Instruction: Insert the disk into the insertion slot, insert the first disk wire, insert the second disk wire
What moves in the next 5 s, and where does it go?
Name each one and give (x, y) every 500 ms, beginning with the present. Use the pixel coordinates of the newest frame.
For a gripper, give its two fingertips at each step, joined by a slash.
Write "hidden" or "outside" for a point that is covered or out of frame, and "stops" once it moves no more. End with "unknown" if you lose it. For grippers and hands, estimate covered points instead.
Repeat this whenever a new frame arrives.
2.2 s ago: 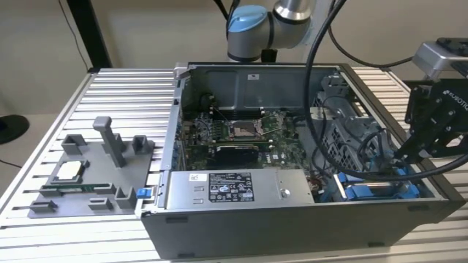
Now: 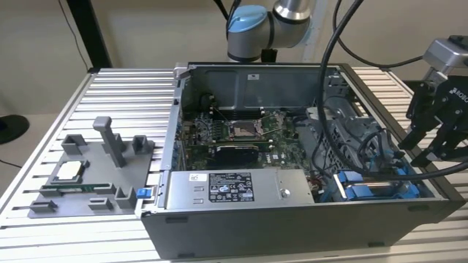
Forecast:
gripper: (401, 131)/(433, 173) (400, 132)/(432, 174) (398, 131)/(430, 172) (395, 131)/(426, 171) (394, 131)/(425, 172) (394, 132)/(425, 172) (394, 131)/(424, 172) (394, 131)/(424, 171) (401, 155)/(401, 155) stops

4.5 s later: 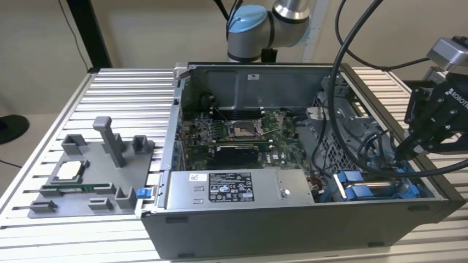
black disk cable: (377, 143) (376, 143) (375, 141) (373, 139) (368, 139) (365, 139) (365, 140) (365, 141) stops
gripper: (401, 155)/(401, 155) (401, 155)/(401, 155) (399, 152)/(399, 152) (394, 148)/(394, 148) (382, 149)/(382, 149) (377, 150)/(377, 150) (380, 151)/(380, 151) (378, 153)/(378, 153) (378, 155)/(378, 155) stops

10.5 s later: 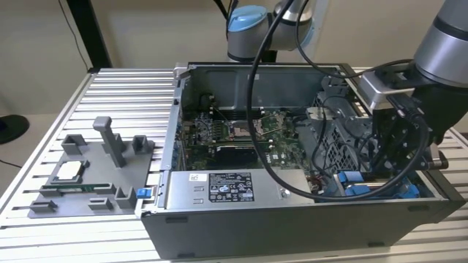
gripper: (378, 168)/(378, 168) (377, 169)/(377, 169) (377, 169)/(377, 169) (378, 168)/(378, 168) (377, 167)/(377, 167) (377, 167)/(377, 167) (376, 168)/(376, 168) (376, 169)/(376, 169) (374, 171)/(374, 171) (374, 172)/(374, 172) (364, 148)/(391, 190)

